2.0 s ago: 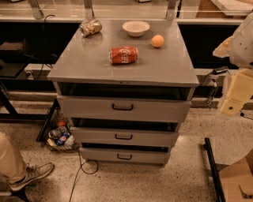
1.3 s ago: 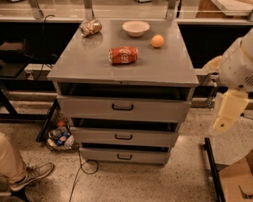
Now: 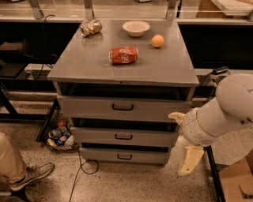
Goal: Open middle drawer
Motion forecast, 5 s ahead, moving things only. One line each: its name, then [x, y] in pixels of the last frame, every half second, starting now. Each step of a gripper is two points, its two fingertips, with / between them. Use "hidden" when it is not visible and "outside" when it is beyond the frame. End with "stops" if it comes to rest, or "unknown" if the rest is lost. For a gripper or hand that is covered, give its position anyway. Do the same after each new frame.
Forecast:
robot gripper: [169, 116]/[180, 174] [169, 123]/[178, 174] [168, 132]/[173, 177] [164, 135]/[170, 178] [158, 137]/[164, 178] [155, 132]/[158, 170] [155, 128]/[156, 164] [151, 125]/[151, 161] [144, 127]/[145, 158] [144, 128]/[143, 151] [144, 130]/[142, 146]

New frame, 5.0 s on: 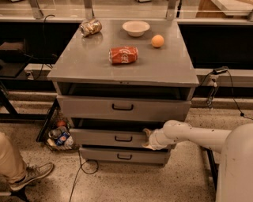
gray drawer with black handle: [124, 133] [124, 134] [124, 135] [124, 136] [124, 136] [124, 137] [124, 137] [124, 137] [124, 137] [124, 137] [124, 139]
robot gripper: [144, 130]/[142, 146] [143, 130]/[143, 144] [143, 131]/[143, 143] [143, 133]/[143, 143] [143, 134]/[143, 144] [143, 132]/[143, 153] [144, 125]/[146, 161] [143, 127]/[145, 162] [145, 131]/[145, 158] [146, 135]/[144, 153] [146, 139]/[144, 152]

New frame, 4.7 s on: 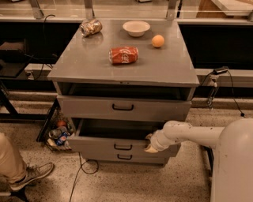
robot gripper: [146, 137]/[144, 150] [146, 140]/[145, 153] [146, 142]/[145, 155] [147, 143]/[145, 156] [146, 144]/[145, 157] [146, 144]/[145, 157] [147, 142]/[145, 159] [148, 135]/[147, 169] [148, 135]/[148, 173] [149, 139]/[149, 174] [150, 144]/[148, 169]

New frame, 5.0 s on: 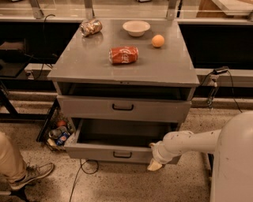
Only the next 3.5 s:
gray drawer with black handle: [123, 142] [123, 148] [122, 151] [122, 152] stops
robot gripper: [150, 144]/[148, 169] [152, 156]/[151, 172] [153, 161]/[152, 174] [153, 162]/[152, 177] [154, 164]/[153, 179] [163, 158]/[159, 184] [172, 152]/[166, 189] [178, 148]/[170, 193]

